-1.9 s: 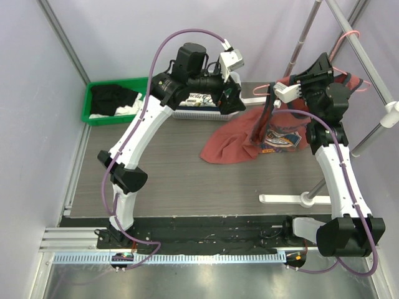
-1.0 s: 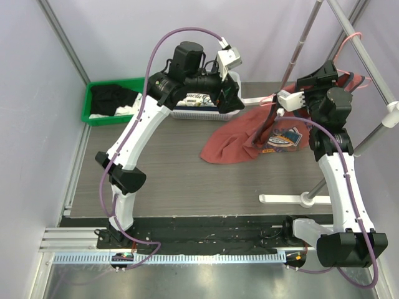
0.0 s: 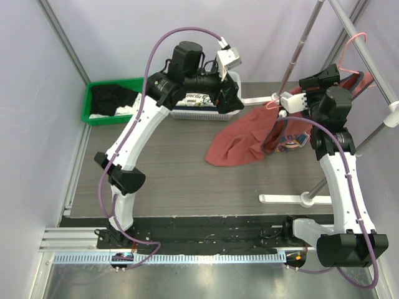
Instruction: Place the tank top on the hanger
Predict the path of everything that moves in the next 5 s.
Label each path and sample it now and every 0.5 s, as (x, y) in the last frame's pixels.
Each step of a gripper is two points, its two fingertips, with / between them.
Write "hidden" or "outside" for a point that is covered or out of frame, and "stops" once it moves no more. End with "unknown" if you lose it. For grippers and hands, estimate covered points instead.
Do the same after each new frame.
red tank top: (284, 126) (287, 127) (291, 129) (295, 129) (298, 128) stops
pink wire hanger: (331, 82) (335, 89) (341, 90) (345, 85) (343, 87) (341, 91) (343, 94) stops
robot's left gripper: (235, 85)/(244, 106) (234, 85)/(243, 106) (234, 85)/(243, 106) (238, 85)/(248, 105) (252, 103)/(261, 120) (255, 95)/(265, 112) (259, 99)/(270, 112) (266, 94)/(275, 107) (274, 99)/(278, 105) (276, 93)/(278, 97) (278, 98)/(278, 103)
robot's right gripper: (334, 86)/(333, 65) (339, 93)/(339, 71) (346, 101)/(345, 78) (345, 98)/(346, 75) (337, 90)/(345, 66) (331, 93)/(345, 70) (334, 93)/(351, 70) stops

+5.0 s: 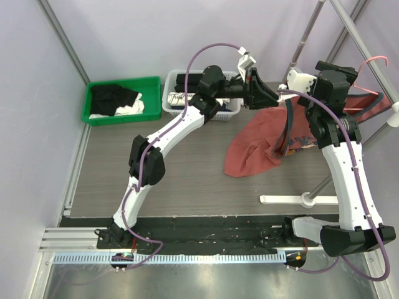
pink wire hanger: (343, 96) (343, 94) (344, 96) (345, 92) (344, 87) (342, 82) (336, 77) (329, 77) stops
robot's left gripper: (278, 98)/(278, 103) (279, 104)/(279, 110) (280, 110)/(280, 110) (282, 106)/(282, 106) (282, 104)/(282, 105) (281, 102)/(281, 102) (277, 96)/(278, 100) (264, 78)/(273, 91) (246, 75)/(257, 91) (179, 70)/(197, 92) (152, 106)/(169, 126)
robot's right gripper: (336, 93)/(351, 69) (336, 93)/(351, 69) (336, 94)/(351, 69) (339, 95)/(352, 70) (343, 89)/(356, 63) (341, 106)/(353, 80) (323, 111)/(344, 85) (315, 111)/(339, 86) (303, 114)/(328, 89) (276, 125)/(295, 99) (241, 158)/(248, 134)

